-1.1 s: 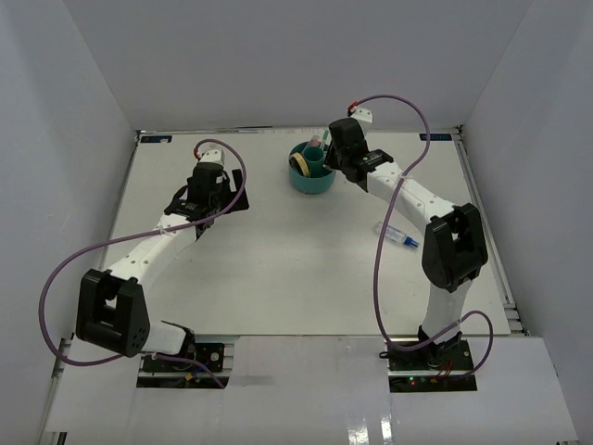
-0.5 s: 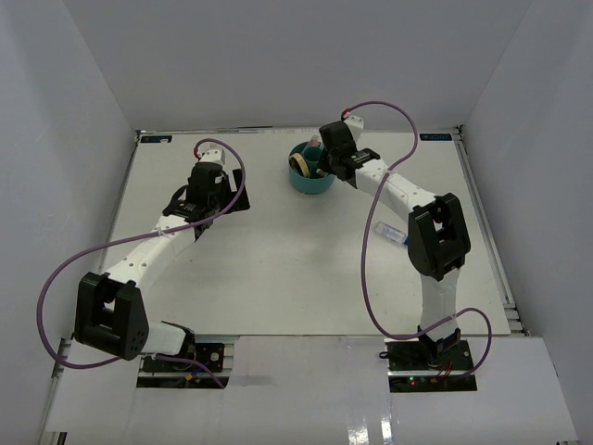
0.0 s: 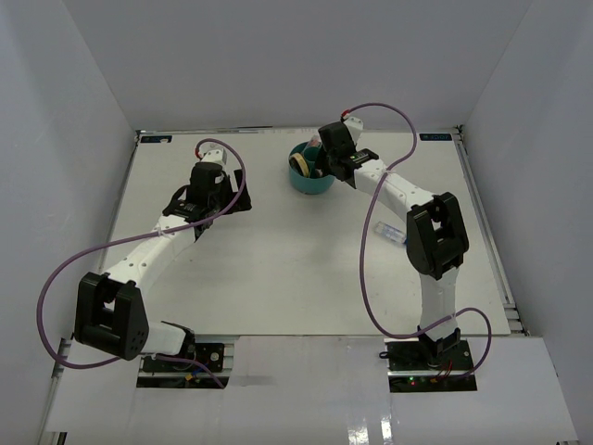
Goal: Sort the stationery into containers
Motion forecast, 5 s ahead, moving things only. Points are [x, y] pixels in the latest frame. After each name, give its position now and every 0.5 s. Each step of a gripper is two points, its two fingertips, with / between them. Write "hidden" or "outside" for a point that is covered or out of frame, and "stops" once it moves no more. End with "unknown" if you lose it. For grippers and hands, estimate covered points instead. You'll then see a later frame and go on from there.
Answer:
clear bottle with blue cap: [396, 235] [396, 235] [396, 235] [396, 235] [395, 233] [392, 229] [391, 220] [389, 212] [383, 214] [371, 210] [358, 193]
robot's left gripper: [220, 202]/[248, 198] [224, 202]/[251, 200] [237, 203]/[263, 204] [241, 204]/[267, 206] [243, 204]/[268, 206] stops
robot's right gripper: [321, 162]/[333, 166] [324, 168]/[343, 174] [391, 202]/[412, 213] [409, 237]/[426, 253] [404, 232]/[418, 250] [401, 221]/[414, 238] [396, 208]/[409, 223] [396, 202]/[407, 213] [387, 203]/[393, 207] [373, 205]/[379, 207] [359, 198]/[365, 199]

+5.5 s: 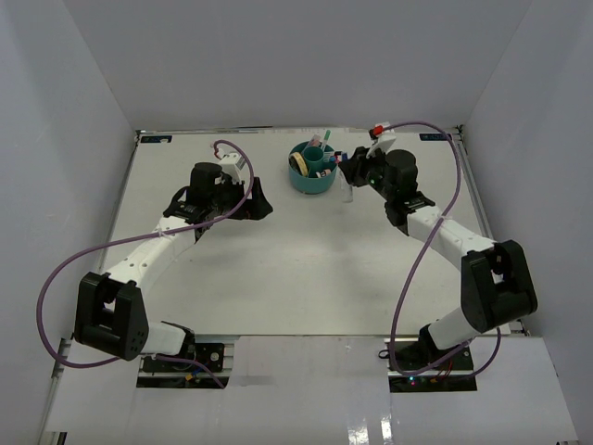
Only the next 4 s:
clear bottle with blue cap: [347, 178] [327, 132] [315, 131] [311, 140] [312, 151] stops
light green pen: [325, 142] [325, 142] [327, 153] hidden hidden [328, 154] stops
robot's left gripper: [247, 206]/[271, 208] [244, 205]/[269, 207] [243, 207]/[268, 209] [243, 207]/[268, 209] [243, 208]/[268, 210] [241, 204]/[266, 206] [210, 181]/[240, 183] [176, 187]/[210, 187] [178, 206]/[211, 206]
robot's right gripper: [340, 162]/[346, 160] [322, 118]/[328, 115] [309, 117]/[314, 114] [306, 128]/[311, 124] [304, 133]/[314, 126] [332, 133]/[352, 122] [405, 178]/[443, 176] [420, 211]/[455, 212] [413, 219]/[448, 214]

